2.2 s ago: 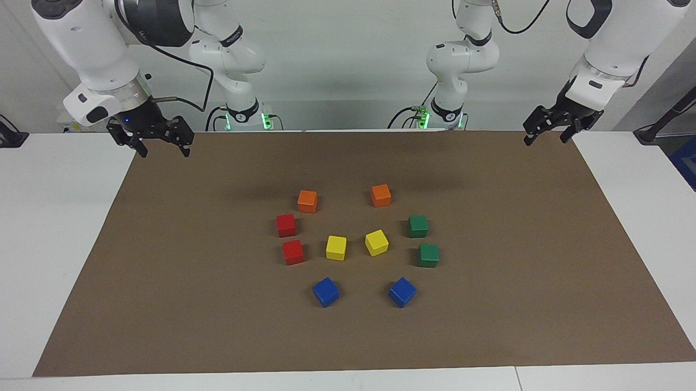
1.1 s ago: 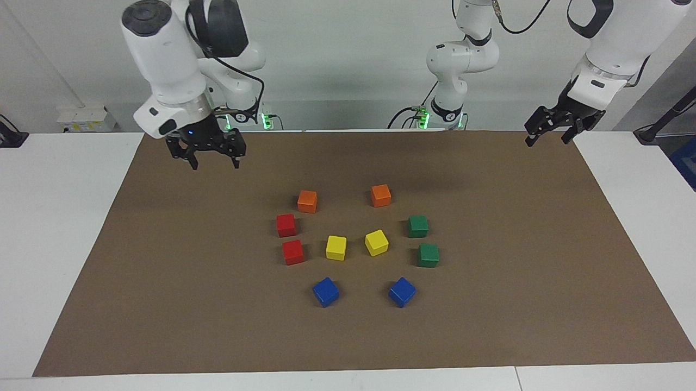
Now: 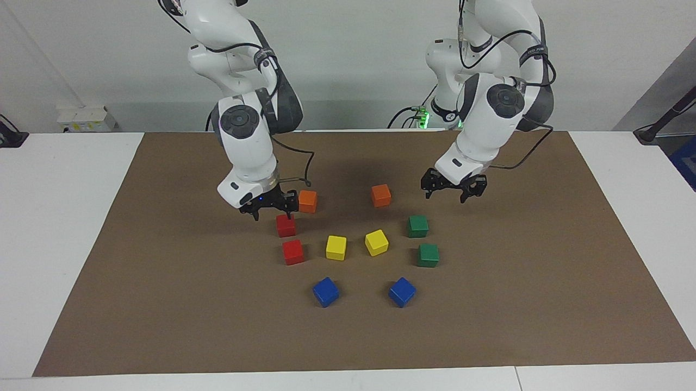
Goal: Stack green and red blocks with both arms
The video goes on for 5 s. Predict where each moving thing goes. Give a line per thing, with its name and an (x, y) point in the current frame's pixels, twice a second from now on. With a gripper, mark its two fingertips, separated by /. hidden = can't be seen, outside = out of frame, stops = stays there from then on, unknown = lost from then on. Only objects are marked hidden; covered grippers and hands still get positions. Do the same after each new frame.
red block: (286, 225) (286, 225) (286, 225) (286, 225) (286, 225) (285, 226) (274, 227) (201, 237) (196, 244) stops
green block: (418, 226) (418, 226) (418, 226) (418, 226) (417, 226) (437, 219) (536, 176) (550, 185) (539, 197) (535, 204) (532, 210)
robot's left gripper: (429, 197)/(461, 201) (421, 212)/(452, 215) (404, 226)/(433, 228) (404, 229)/(432, 230) (406, 230)/(423, 230) (424, 223)/(441, 222) (521, 177)/(539, 177) (544, 184)/(561, 184) (528, 199)/(545, 200) (526, 208)/(542, 209) (523, 211)/(539, 212)
robot's right gripper: (258, 218)/(288, 217) (267, 227)/(296, 221) (269, 229)/(297, 222) (269, 226)/(297, 222) (269, 225)/(296, 222) (274, 231)/(296, 228) (271, 231)/(288, 229) (188, 242)/(207, 240) (189, 249)/(207, 246) (190, 248)/(208, 246) (182, 246)/(213, 243)

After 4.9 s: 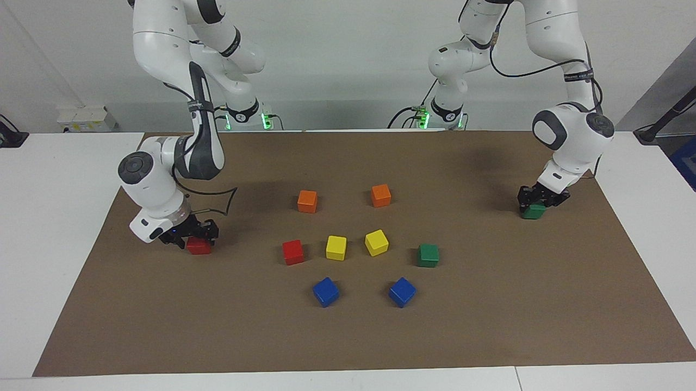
red block: (294, 252) (294, 252) (294, 252) (294, 252) (294, 252) (294, 252) (294, 252) (293, 252) (274, 250) (225, 239) (173, 230)
green block: (428, 255) (428, 255) (428, 255) (428, 255) (428, 255) (428, 255) (428, 256) (443, 249) (494, 223) (543, 193) (548, 199)
robot's left gripper: (523, 211)/(539, 212) (523, 211)/(540, 212) (536, 202)/(566, 205) (469, 216)/(502, 219) (425, 247)/(456, 252) (417, 253)/(448, 258) (413, 254)/(440, 258) (424, 255)/(442, 258) (491, 214)/(511, 215) (541, 189)/(559, 190) (537, 198)/(555, 198)
robot's right gripper: (183, 247)/(212, 244) (177, 231)/(211, 227) (228, 223)/(263, 221) (277, 239)/(308, 236) (281, 250)/(311, 245) (277, 251)/(306, 244) (276, 256)/(305, 249) (278, 257)/(306, 250) (274, 255)/(292, 251) (191, 232)/(212, 232) (162, 230)/(181, 232)

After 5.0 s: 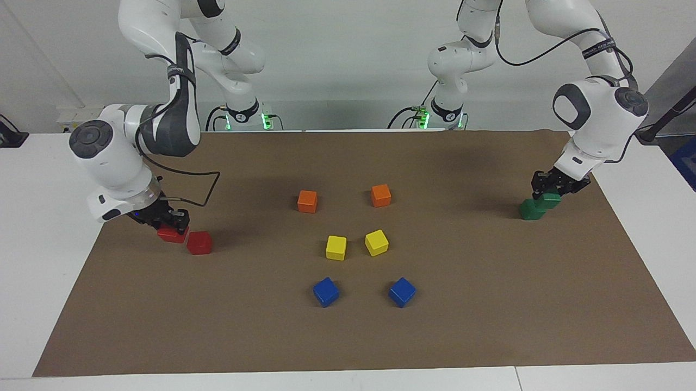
red block: (173, 230) (181, 230) (185, 233) (194, 232) stops
robot's left gripper: (537, 198)/(555, 198) (536, 203)/(552, 203) (535, 204)/(550, 204) (535, 205)/(551, 205) (529, 201)/(557, 202) (566, 175)/(599, 177) (564, 163)/(597, 159) (548, 151)/(582, 147) (541, 144)/(576, 142) (545, 141)/(581, 138) (542, 137)/(577, 134)
robot's right gripper: (162, 230)/(181, 232) (173, 230)/(193, 230) (175, 234)/(195, 233) (189, 235)/(208, 234) (187, 234)/(206, 233) stops

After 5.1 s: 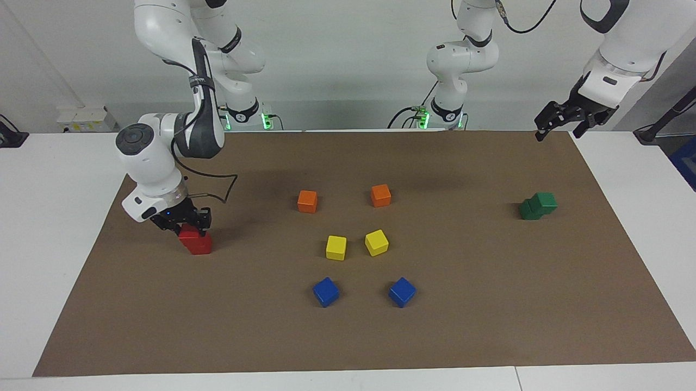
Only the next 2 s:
robot's right gripper: (182, 235)/(202, 235) (175, 233)/(208, 232) (161, 206)/(197, 205) (152, 157)/(190, 157) (150, 163)/(189, 163)

